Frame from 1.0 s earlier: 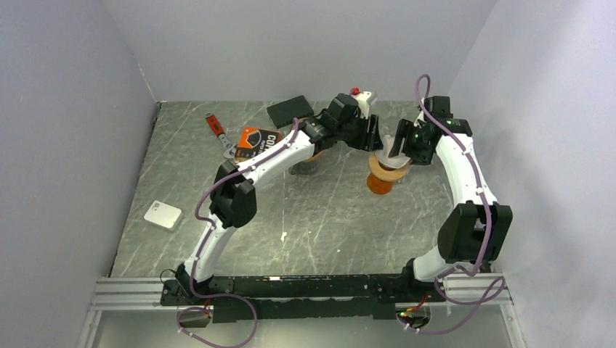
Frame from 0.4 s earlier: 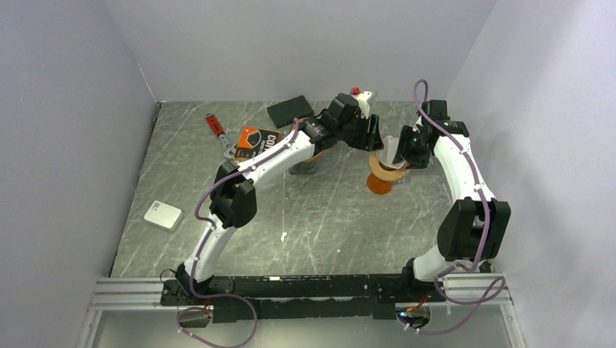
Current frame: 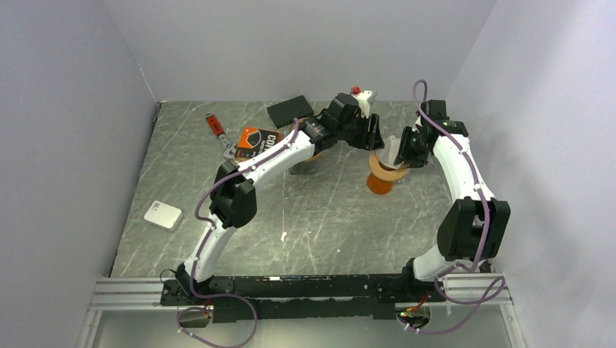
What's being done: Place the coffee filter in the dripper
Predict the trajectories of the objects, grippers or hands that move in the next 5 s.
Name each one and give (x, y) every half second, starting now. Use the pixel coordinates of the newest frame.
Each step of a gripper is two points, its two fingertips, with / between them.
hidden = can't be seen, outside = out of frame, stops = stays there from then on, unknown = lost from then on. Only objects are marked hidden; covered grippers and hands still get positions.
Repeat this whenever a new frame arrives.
robot's left gripper: (372, 143)/(384, 146) (372, 143)/(383, 146) (370, 143)/(384, 147) (369, 143)/(386, 148) (366, 142)/(387, 148) (344, 111)/(366, 120) (265, 112)/(290, 114) (217, 151)/(242, 147) (206, 161)/(232, 155) (198, 172)/(224, 167) (197, 180)/(223, 179)
robot's right gripper: (395, 163)/(404, 166) (393, 148)/(414, 155) (400, 149)/(414, 153) (404, 155)/(413, 157) (402, 153)/(421, 158) (399, 134)/(426, 142) (402, 116)/(430, 126) (412, 107)/(438, 121) (435, 159)/(451, 182) (427, 176)/(447, 194) (403, 172)/(428, 181)

